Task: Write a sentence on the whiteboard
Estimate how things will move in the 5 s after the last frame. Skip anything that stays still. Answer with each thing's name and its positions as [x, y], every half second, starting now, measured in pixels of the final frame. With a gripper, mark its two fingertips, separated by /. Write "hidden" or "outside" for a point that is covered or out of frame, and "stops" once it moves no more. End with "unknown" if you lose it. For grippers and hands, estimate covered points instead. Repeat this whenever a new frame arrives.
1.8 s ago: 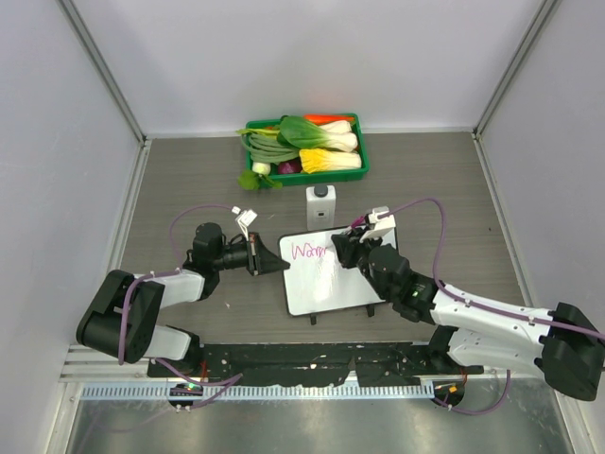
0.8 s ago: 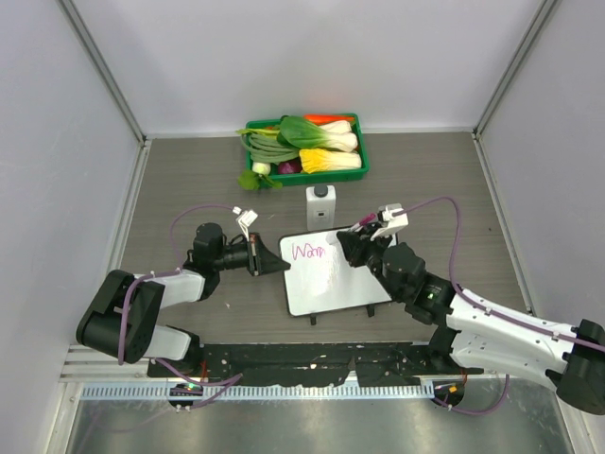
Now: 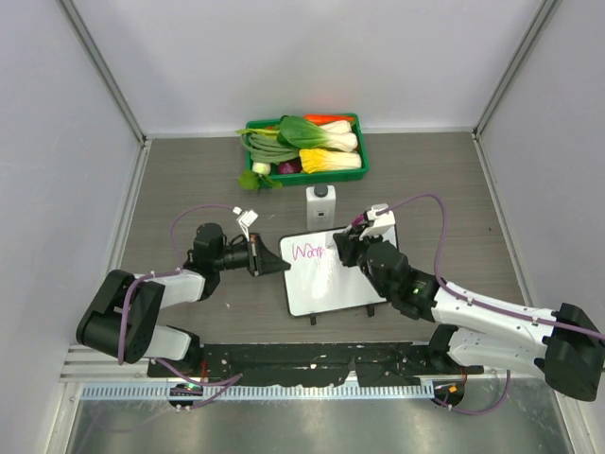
pink marker: [347, 230] [354, 233] [349, 231] [350, 234] [352, 236] [354, 234] [360, 227] [365, 220] [368, 216] [365, 219] [364, 225]
robot's right gripper: [338, 234]/[341, 234] [347, 235]/[349, 235] [340, 233]/[343, 233] [341, 237]/[344, 236] [342, 241]/[344, 241] [344, 241]/[346, 241] [348, 235]/[351, 235] [350, 221]/[353, 221] [351, 226]/[354, 225] stops

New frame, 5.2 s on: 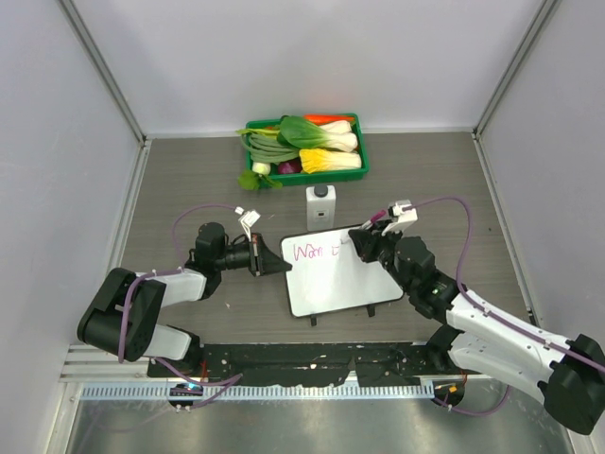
pink marker: [364, 227] [365, 234] [364, 233] [367, 229] [369, 232] [370, 234] [371, 234] [383, 227] stops
robot's right gripper: [353, 231]/[355, 231] [353, 240]/[355, 240] [352, 237]/[355, 237] [356, 231]/[359, 231] [358, 236]/[361, 236] [359, 241]/[361, 240] [359, 239]/[361, 238] [369, 232]/[372, 232] [376, 230]/[378, 230] [377, 232]/[379, 232] [371, 228]/[374, 228]

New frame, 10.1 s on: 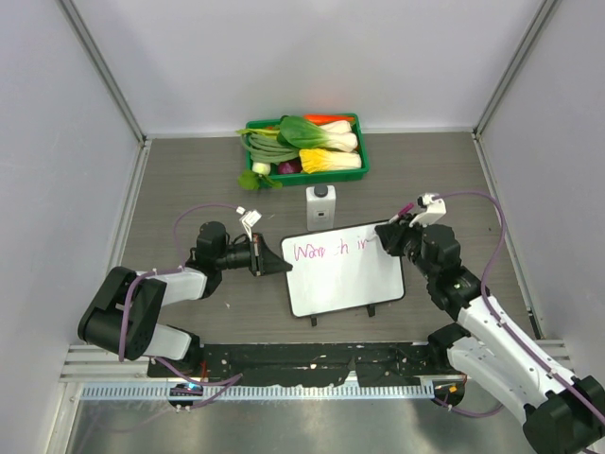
pink marker: [389, 223] [390, 228] [393, 229] [398, 227] [408, 222] [413, 225] [413, 224] [411, 221] [408, 224] stops
robot's right gripper: [379, 228]/[382, 228] [379, 235]/[382, 235] [379, 235]/[381, 234] [385, 232]/[387, 232] [392, 227]/[395, 227] [397, 227]/[400, 228] [400, 230]/[402, 231] [397, 224]/[399, 224] [392, 225]/[394, 225] [393, 234]/[396, 235] [396, 227]/[399, 228]

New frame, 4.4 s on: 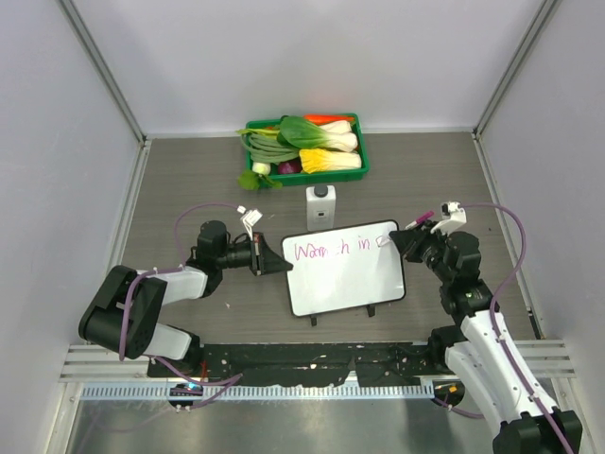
pink marker: [406, 229] [408, 226] [410, 224] [411, 223] [409, 226] [391, 212] [368, 192] [349, 177] [360, 198] [368, 215] [358, 227]
white bottle with black cap: [320, 207] [320, 207] [320, 207] [320, 207] [320, 207] [320, 210] [320, 213] [321, 220] [321, 224] [319, 223] [317, 217]
robot's right gripper: [393, 233]/[395, 234] [396, 229]/[398, 230] [398, 224]/[400, 225] [398, 229]/[400, 229] [396, 232]/[398, 233] [384, 205]/[386, 205] [361, 155]/[364, 155] [337, 186]/[340, 186] [348, 222]/[350, 222] [355, 223]/[357, 223] [353, 231]/[356, 231]

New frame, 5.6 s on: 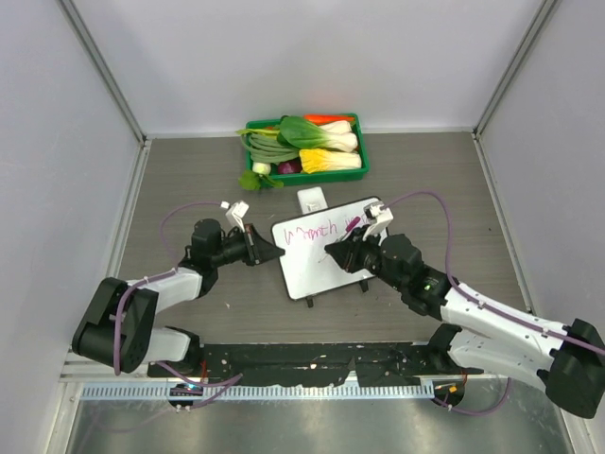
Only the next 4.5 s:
pink marker: [339, 239] [332, 237] [331, 228] [324, 232] [316, 235] [313, 234] [310, 237] [310, 238] stops
robot's right gripper: [327, 247]/[330, 246] [316, 245]/[318, 244] [318, 236]/[320, 235] [314, 238]/[316, 237] [306, 242]/[309, 241] [303, 241]/[305, 240] [301, 245]/[304, 244] [303, 245]/[306, 244] [305, 241]/[308, 240] [308, 247]/[310, 246]

